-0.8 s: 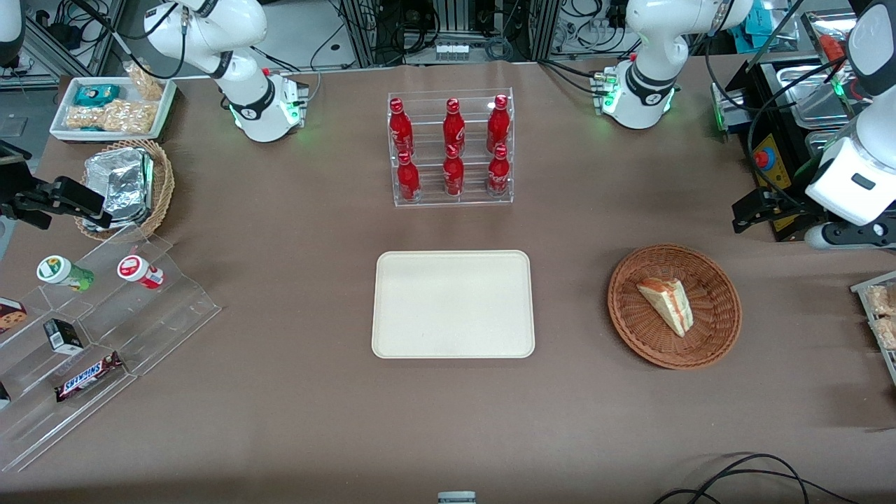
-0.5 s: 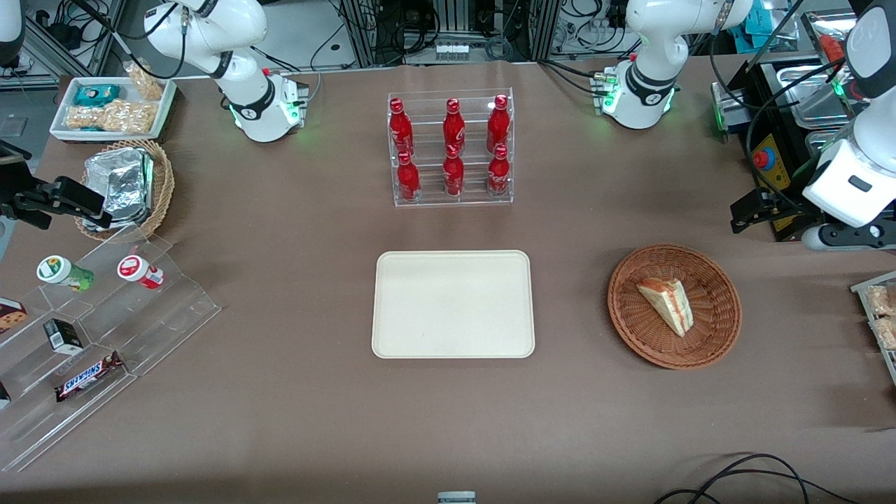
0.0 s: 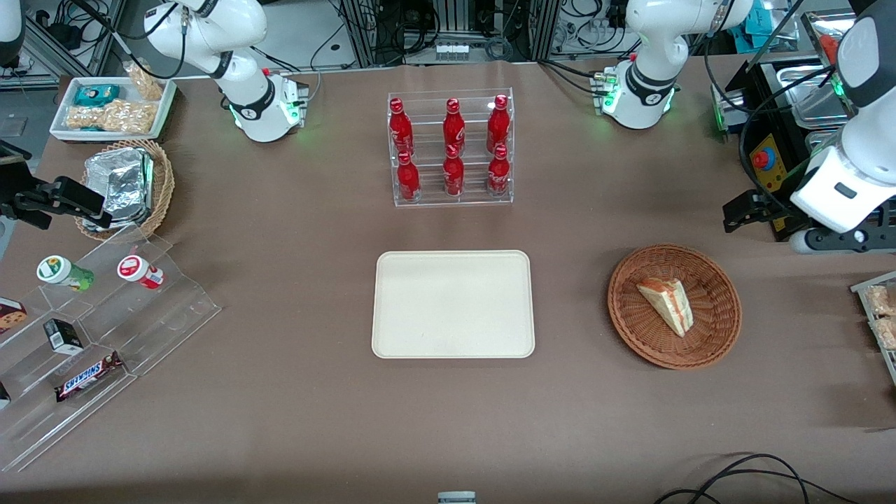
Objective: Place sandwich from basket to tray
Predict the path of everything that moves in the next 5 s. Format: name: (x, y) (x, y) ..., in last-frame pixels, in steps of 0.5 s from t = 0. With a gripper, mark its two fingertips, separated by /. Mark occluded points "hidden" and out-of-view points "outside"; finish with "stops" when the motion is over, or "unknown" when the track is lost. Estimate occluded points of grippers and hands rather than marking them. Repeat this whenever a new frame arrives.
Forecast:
triangular sandwich: (668, 304) (668, 304) (668, 304) (668, 304) (679, 283) (601, 294) (514, 302) (451, 304) stops
gripper: (728, 227)/(783, 226) (696, 257)/(745, 255) (664, 293)/(698, 276) (659, 311)/(675, 282) (674, 282)/(682, 271) (613, 278)/(618, 274) (492, 301)/(498, 300) (452, 290)/(457, 290) (437, 290)/(461, 285) (472, 268)/(515, 255) (550, 289)/(590, 268)

